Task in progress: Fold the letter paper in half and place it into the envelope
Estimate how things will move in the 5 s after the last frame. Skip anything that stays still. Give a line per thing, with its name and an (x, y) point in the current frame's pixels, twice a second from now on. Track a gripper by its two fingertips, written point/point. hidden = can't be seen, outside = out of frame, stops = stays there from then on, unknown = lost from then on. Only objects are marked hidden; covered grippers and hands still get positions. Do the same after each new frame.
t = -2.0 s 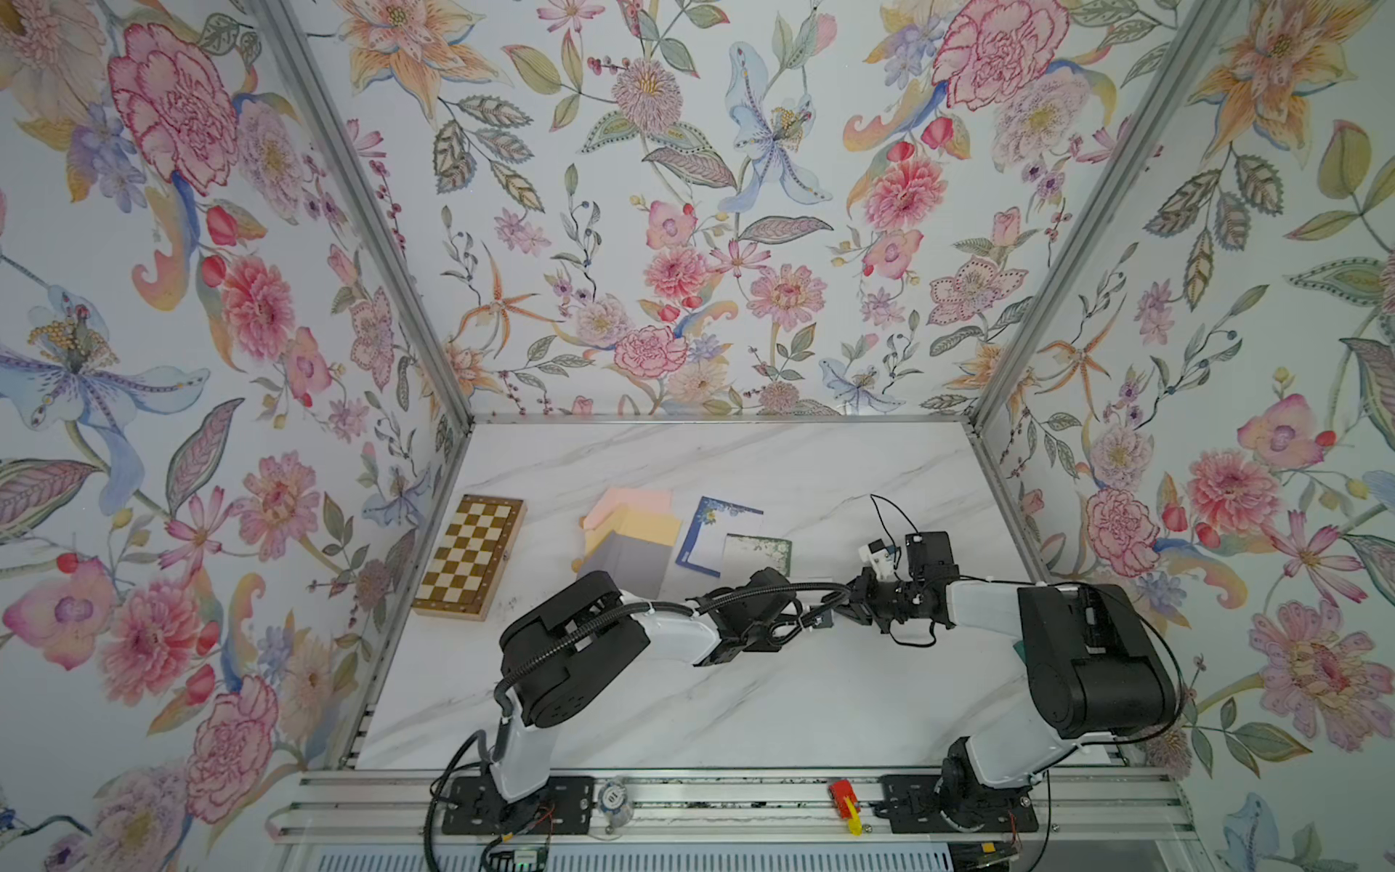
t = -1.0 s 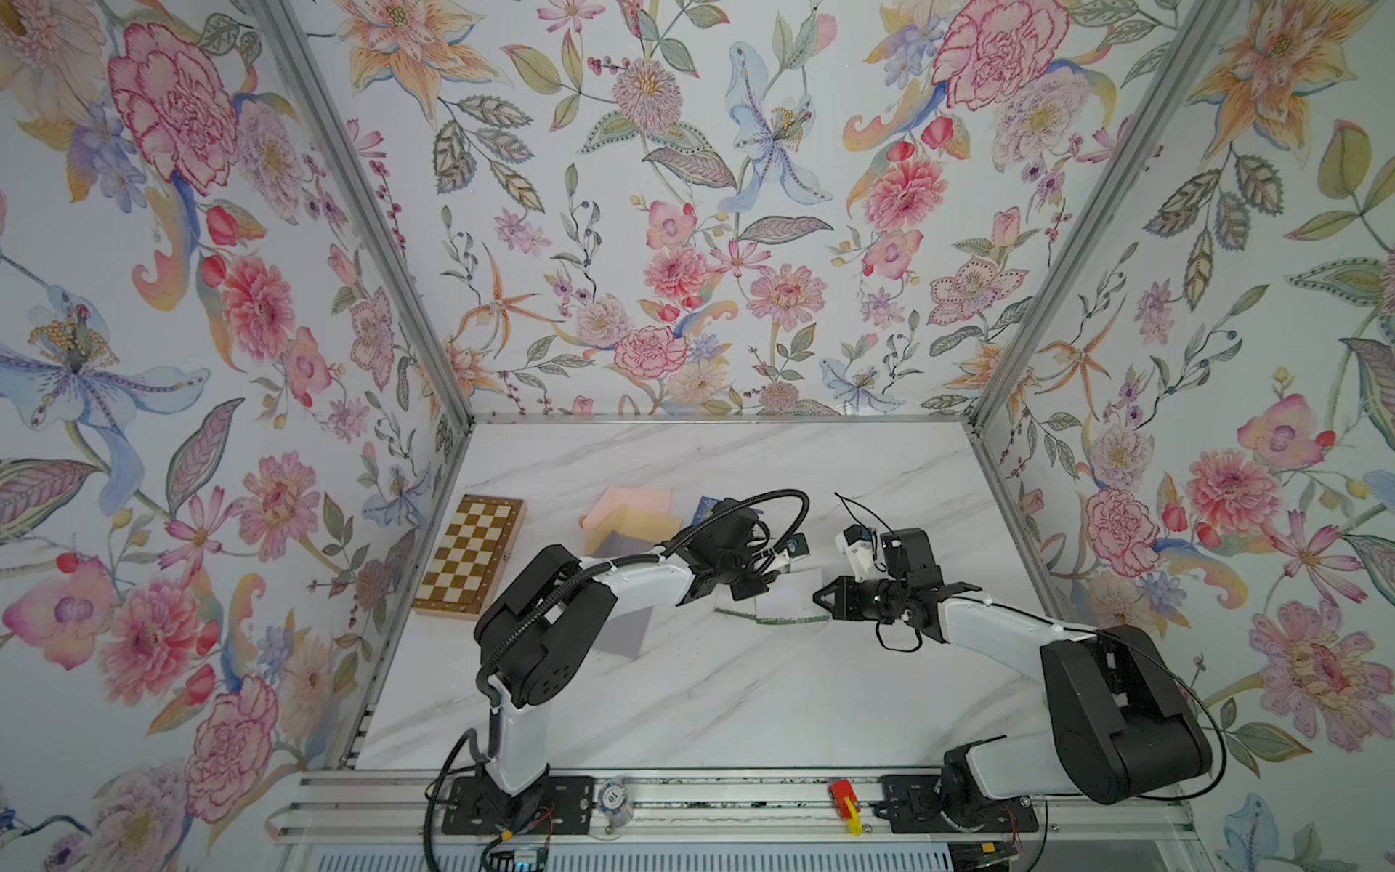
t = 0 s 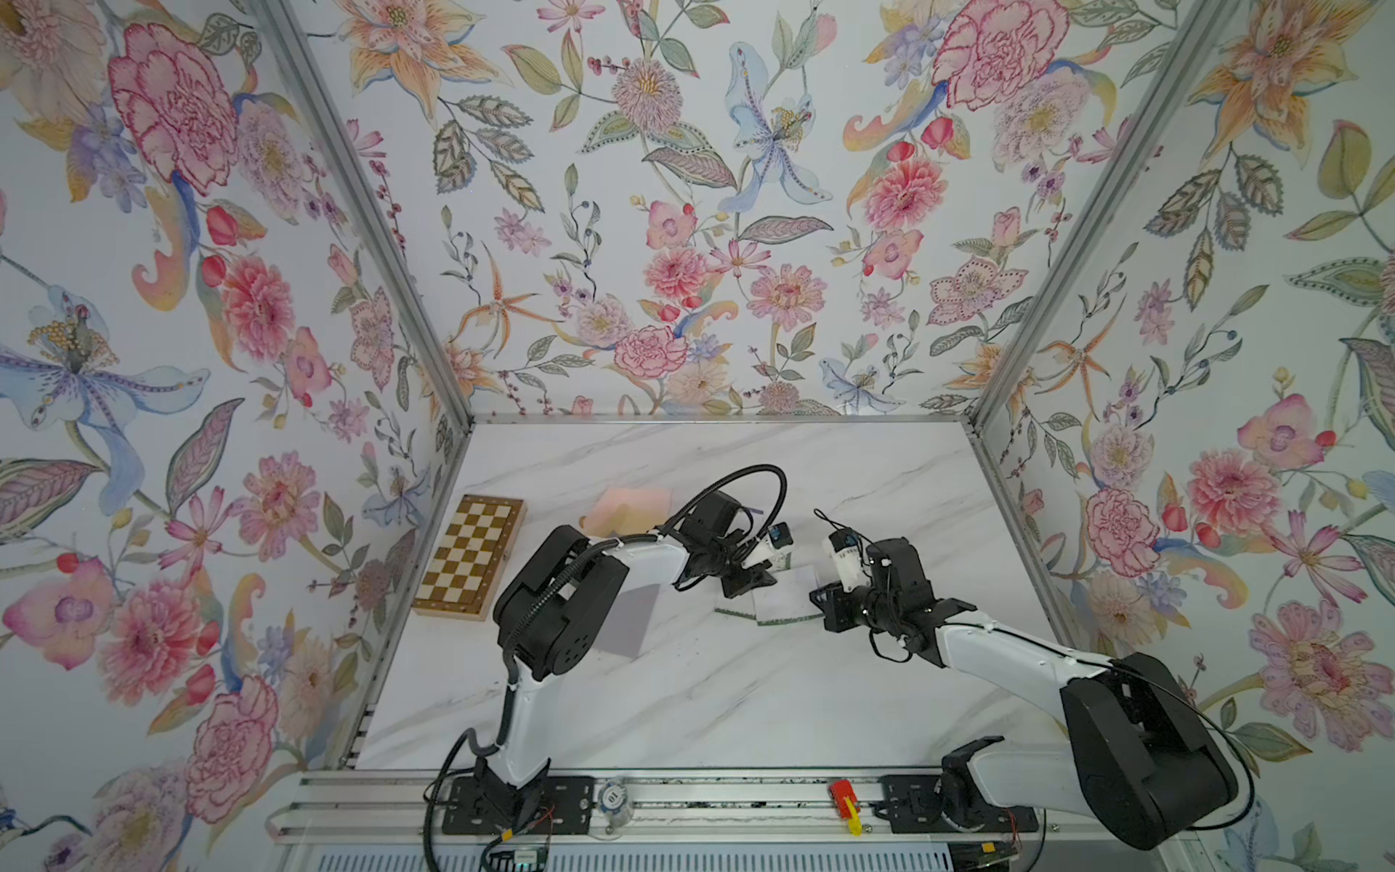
white letter paper with green border: (791, 593) (793, 590) (793, 589) (795, 579) (799, 557) (795, 529) (766, 489) (762, 473) (756, 473) stops
robot's left gripper: (768, 566)/(773, 581) (770, 571)/(774, 587) (772, 572)/(774, 584) (775, 586)/(775, 587) (775, 587)/(775, 587) (765, 527)/(765, 528) (743, 506)/(743, 506) (741, 490)/(741, 491) (736, 491)/(736, 492) (729, 495)/(729, 496) (724, 491)/(727, 497)
robot's right gripper: (811, 596)/(812, 596) (813, 592)/(813, 592) (814, 589)/(814, 588) (815, 588)/(815, 588) (816, 584)/(834, 578) (835, 508)/(861, 498) (790, 502)/(808, 491) (774, 487)/(788, 474) (758, 493)/(766, 484) (761, 483)/(763, 481) (761, 478)/(761, 478)

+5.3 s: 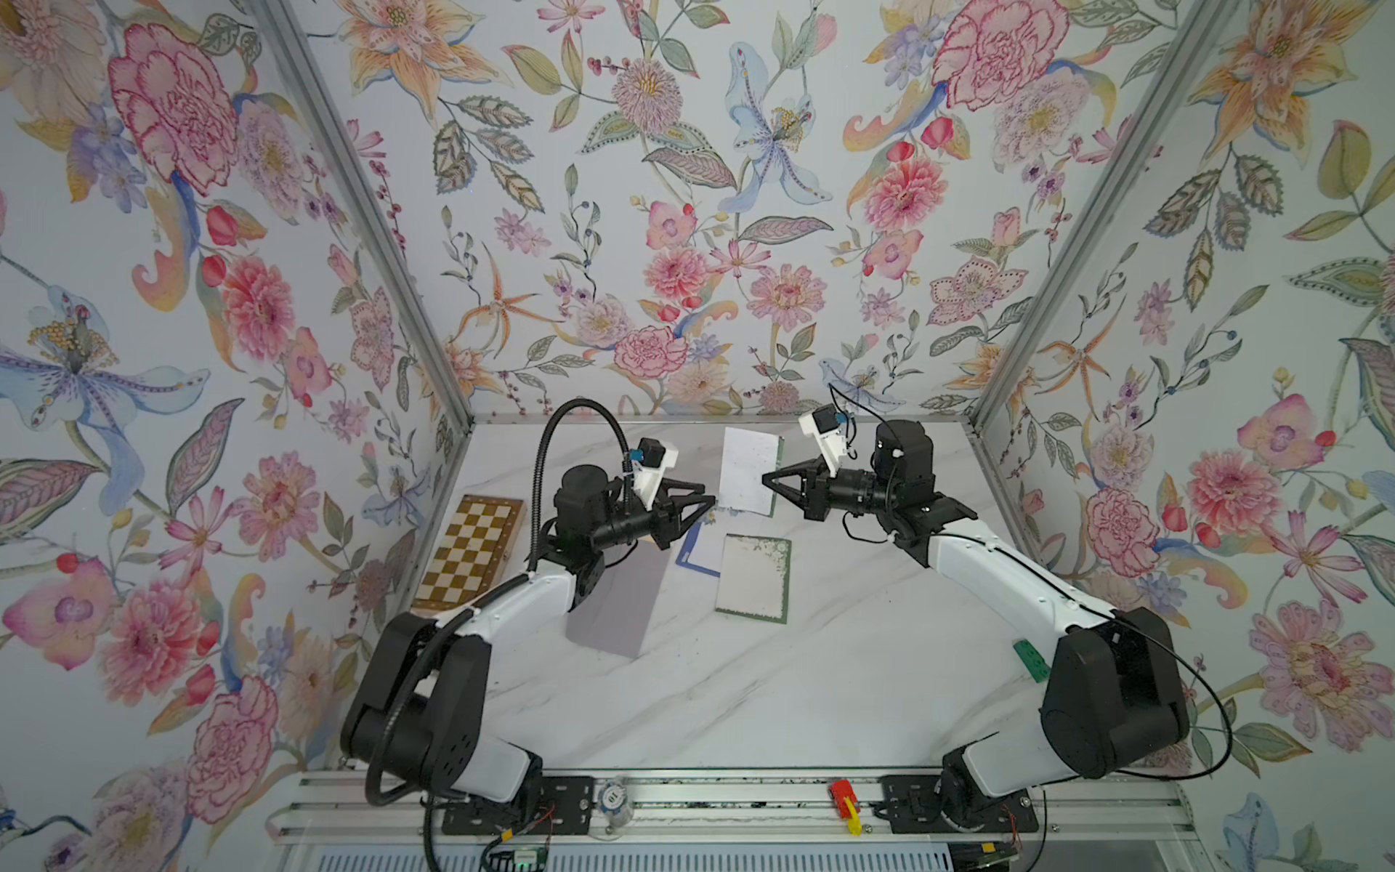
robot's left gripper: (702, 488)/(712, 498) (595, 513)/(616, 517) (554, 550)/(577, 550) (569, 569)/(590, 569) (578, 575)/(598, 575) (582, 576)/(594, 576) (583, 577)/(592, 577) (584, 580)/(591, 581) (584, 584)/(590, 584) (587, 584)/(587, 584) (585, 571)/(586, 571)

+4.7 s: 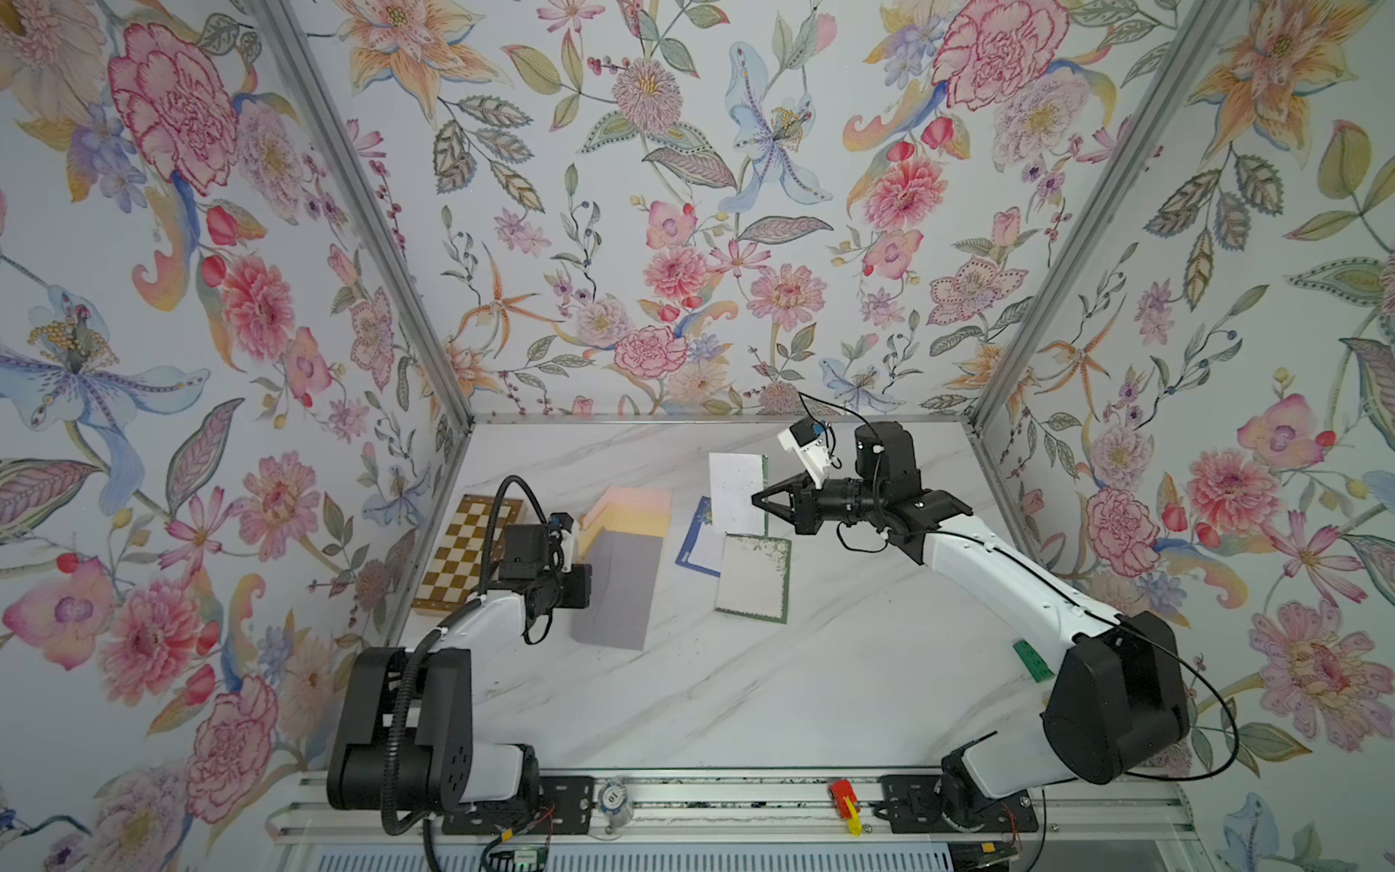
white letter paper with green border: (739, 493) (739, 496) (739, 490) (744, 488) (754, 508) (746, 515) (739, 519) (733, 522) (727, 527) (726, 532) (724, 538)
grey envelope: (619, 589) (621, 577) (629, 558) (679, 551) (694, 548) (703, 559) stops
robot's left gripper: (587, 580)/(587, 580) (588, 570)/(588, 570) (599, 548)/(600, 548) (663, 529)/(664, 529) (683, 521)/(683, 522) (693, 530)/(693, 530) stops
robot's right gripper: (754, 499)/(754, 499) (754, 502)/(754, 502) (755, 494)/(755, 494) (768, 482)/(768, 482) (783, 494)/(783, 494) (755, 492)/(755, 492) (749, 509)/(748, 508) (746, 514)/(745, 513) (730, 514)/(730, 514) stops

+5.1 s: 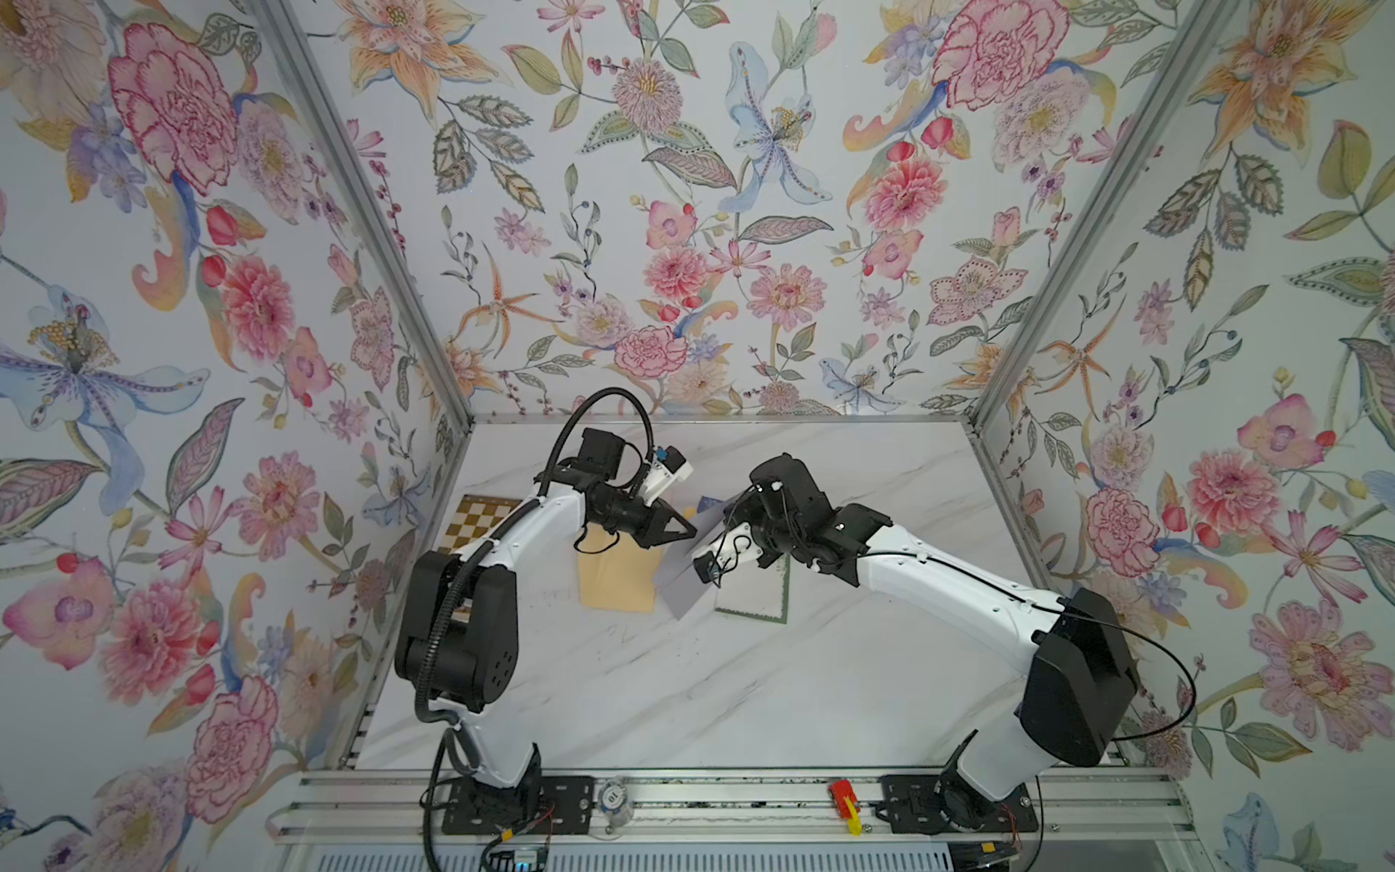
robot's left gripper: (694, 533)/(694, 533) (693, 536)/(693, 536) (693, 535)/(693, 536) (694, 536)/(694, 536) (697, 540)/(698, 540) (699, 540)/(699, 540) (703, 541)/(703, 541) (703, 543)/(703, 543) (703, 543)/(703, 544) (702, 547)/(702, 548) (703, 559)/(703, 559)
robot's right gripper: (727, 520)/(727, 520) (718, 527)/(718, 527) (731, 525)/(730, 525) (722, 539)/(721, 538) (714, 543)/(714, 542) (710, 547)/(710, 546) (714, 542)/(714, 542) (712, 552)/(712, 552) (715, 559)/(710, 549) (720, 565)/(715, 548) (755, 584)/(760, 554)

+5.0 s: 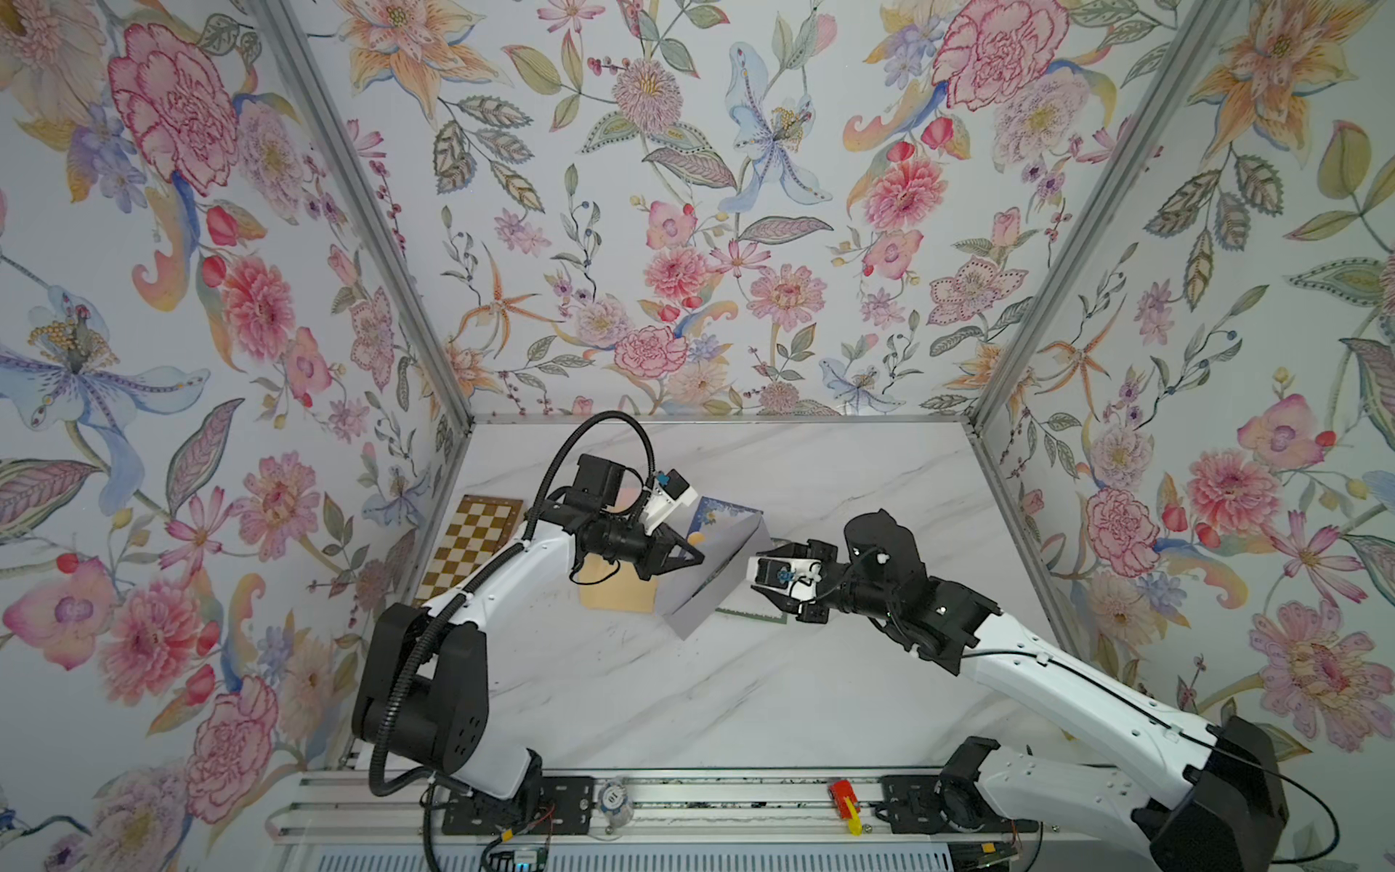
grey envelope: (713, 576) (745, 586) (750, 600) (746, 604) stops
robot's left gripper: (703, 559)/(703, 559) (732, 570)/(733, 570) (732, 567)/(732, 567) (726, 572)/(726, 572) (723, 570)/(724, 570) (714, 567)/(717, 569) (681, 542)/(684, 543) (691, 558)/(692, 559) (715, 576)/(716, 577) (729, 585)/(730, 586) (733, 602)/(734, 602)
robot's right gripper: (755, 584)/(760, 554) (794, 565)/(812, 548) (786, 570)/(802, 562) (780, 579)/(787, 578) (781, 591)/(783, 591) stops

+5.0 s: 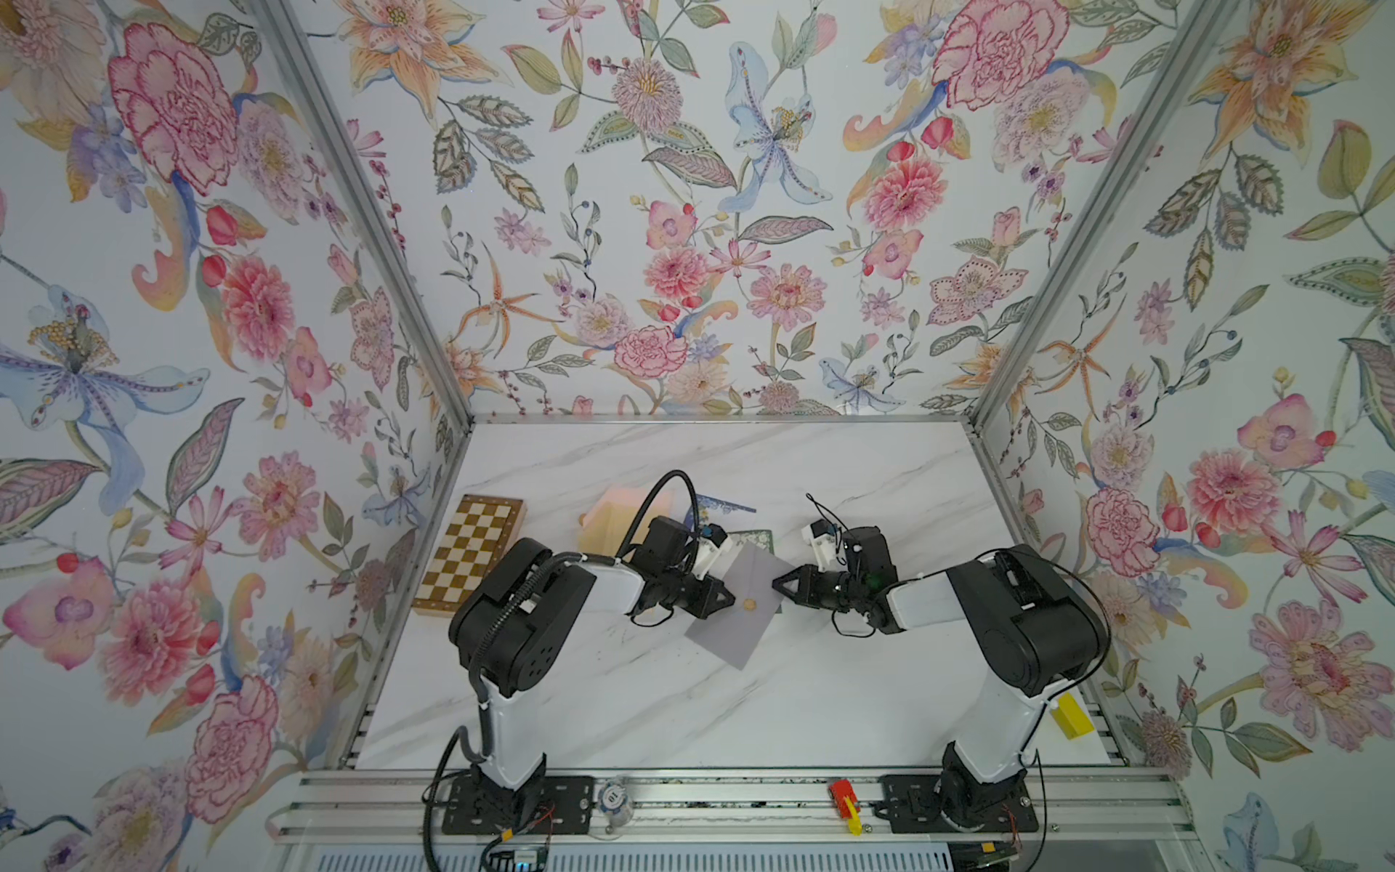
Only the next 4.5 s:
robot's right gripper: (774, 585)/(776, 585) (767, 577)/(769, 578) (741, 594)/(743, 595) (750, 597)/(752, 598) (769, 598)/(772, 599) (745, 574)/(747, 574) (745, 601)/(746, 601) (761, 608)/(761, 608) (750, 584)/(750, 584) (748, 594)/(748, 594)

